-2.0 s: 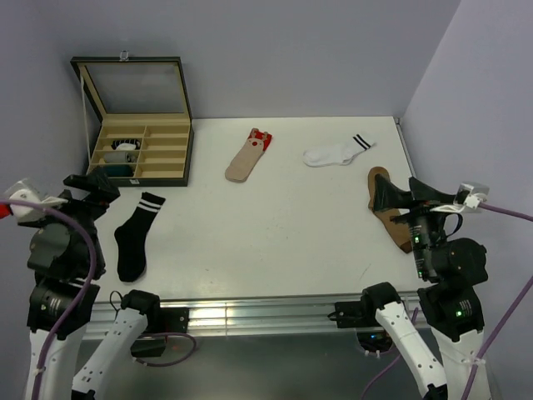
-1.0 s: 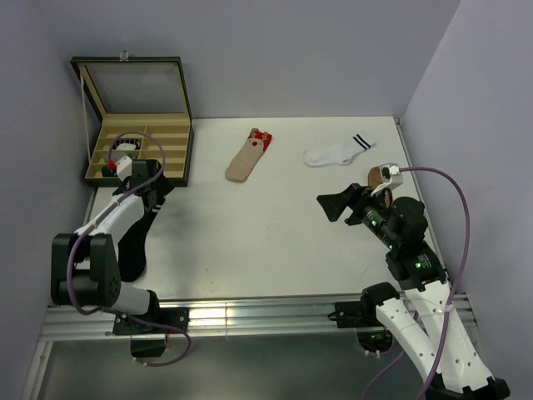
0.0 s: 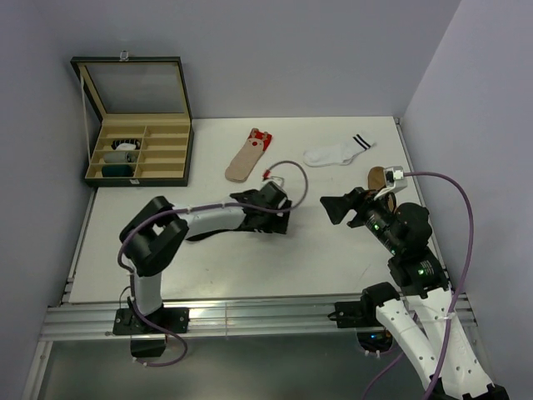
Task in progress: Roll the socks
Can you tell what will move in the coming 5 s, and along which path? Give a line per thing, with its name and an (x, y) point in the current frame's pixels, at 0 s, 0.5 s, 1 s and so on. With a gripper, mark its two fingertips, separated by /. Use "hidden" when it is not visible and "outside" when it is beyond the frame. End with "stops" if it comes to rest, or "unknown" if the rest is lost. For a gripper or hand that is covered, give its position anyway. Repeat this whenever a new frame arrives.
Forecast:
black sock with white stripes: (236, 222) (239, 224) (241, 226) (246, 218) (250, 212) stops
robot's left gripper: (257, 223)/(283, 228) (239, 207)/(268, 204) (214, 216)/(239, 207) (229, 201)/(254, 198) (238, 180)/(264, 187) (267, 223)/(286, 244) (274, 237)/(286, 255) (271, 236)/(283, 253) (270, 234)/(281, 250) (278, 243)/(281, 247) (283, 240)/(283, 240)

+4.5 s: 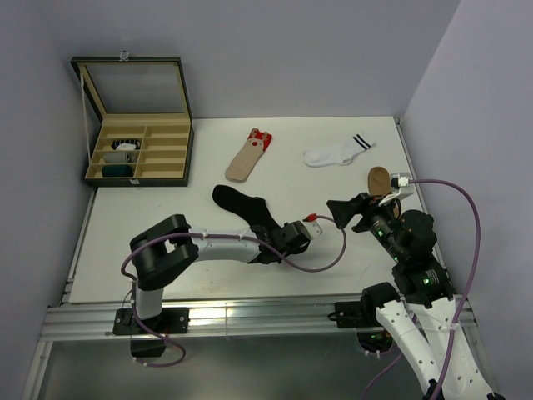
black sock with white stripes: (252, 214) (250, 212) (244, 206) (243, 206) (241, 207) (240, 207) (237, 207) (234, 207) stops
robot's left gripper: (279, 244)/(281, 246) (283, 239)/(283, 239) (274, 229)/(274, 229) (277, 227)/(277, 227) (274, 227)/(274, 227) (272, 227)/(272, 227) (272, 227)/(272, 227) (266, 226)/(270, 224) (261, 230)/(269, 228) (263, 228)/(270, 228) (266, 229)/(266, 229)
robot's right gripper: (328, 200)/(350, 199) (328, 200)/(349, 199) (316, 206)/(333, 210) (294, 215)/(309, 222) (281, 220)/(287, 224) (278, 218)/(280, 219) (274, 218)/(274, 218) (271, 217)/(271, 217) stops

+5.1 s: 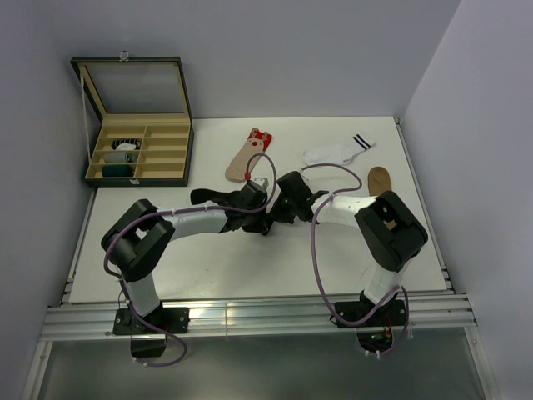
robot's left gripper: (266, 229)/(266, 229) (260, 229)/(260, 229) (256, 228)/(256, 228) (256, 227)/(256, 227) (256, 227)/(256, 227) (255, 227)/(257, 225) (252, 215)/(262, 215) (260, 215)/(269, 220) (262, 221)/(271, 227) (263, 221)/(272, 227) (265, 222)/(266, 223)

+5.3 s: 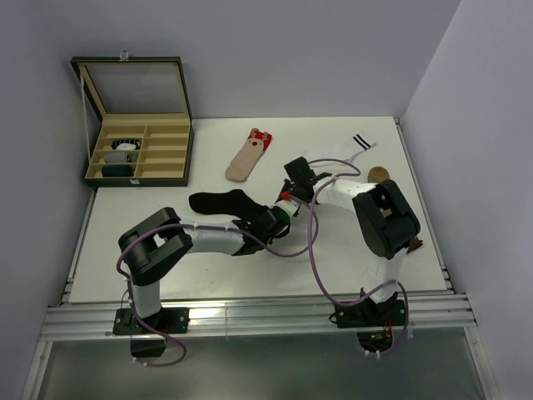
robot's left gripper: (267, 224)/(267, 224) (261, 218)/(261, 218) (256, 221)/(256, 221) (256, 222)/(256, 222) (256, 222)/(256, 222) (247, 221)/(254, 218) (251, 216)/(265, 219) (257, 217)/(269, 223) (258, 216)/(269, 221) (251, 215)/(263, 220) (256, 207)/(269, 212)
robot's right gripper: (271, 213)/(273, 214) (282, 189)/(289, 197) (267, 206)/(274, 212) (258, 207)/(267, 213) (260, 210)/(265, 213) (265, 211)/(265, 211) (268, 211)/(268, 211) (268, 212)/(268, 212) (270, 213)/(270, 213) (266, 207)/(266, 207) (270, 205)/(270, 205)

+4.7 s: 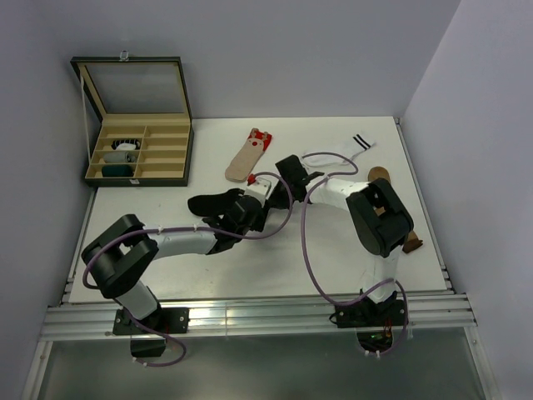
robot's left gripper: (251, 208)/(264, 214) (258, 210)/(271, 216) (263, 212)/(273, 218) (269, 216)/(269, 216) (263, 216)/(263, 216) (260, 219)/(260, 219) (260, 221)/(260, 221) (261, 221)/(261, 221) (249, 219)/(258, 215) (256, 217)/(268, 221) (259, 215)/(271, 220)
robot's right gripper: (269, 205)/(269, 205) (270, 205)/(270, 205) (270, 205)/(270, 205) (273, 205)/(273, 206) (272, 192)/(281, 199) (270, 198)/(279, 205) (263, 209)/(272, 215) (264, 211)/(266, 212) stops

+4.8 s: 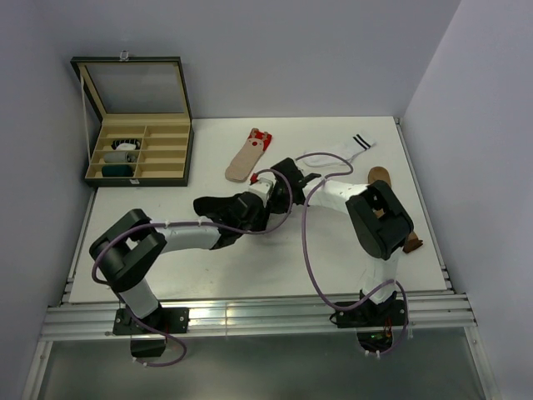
black sock with white stripes: (231, 208) (231, 208) (232, 208) (231, 208) (244, 203) (244, 202) (245, 202) (247, 202) (247, 200) (238, 200) (232, 200)
robot's left gripper: (257, 214)/(268, 219) (261, 216)/(272, 221) (261, 214)/(270, 218) (259, 215)/(269, 220) (267, 211)/(277, 217) (270, 206)/(282, 213) (275, 212)/(285, 218) (282, 213)/(282, 214) (278, 210)/(279, 210) (268, 209)/(268, 209) (262, 209)/(262, 209)
robot's right gripper: (267, 211)/(267, 211) (266, 211)/(266, 211) (268, 210)/(268, 210) (266, 209)/(266, 209) (282, 206)/(282, 206) (284, 206)/(284, 206) (284, 207)/(284, 207) (286, 206)/(286, 206) (282, 193)/(290, 200) (280, 193)/(290, 201) (270, 201)/(280, 207)

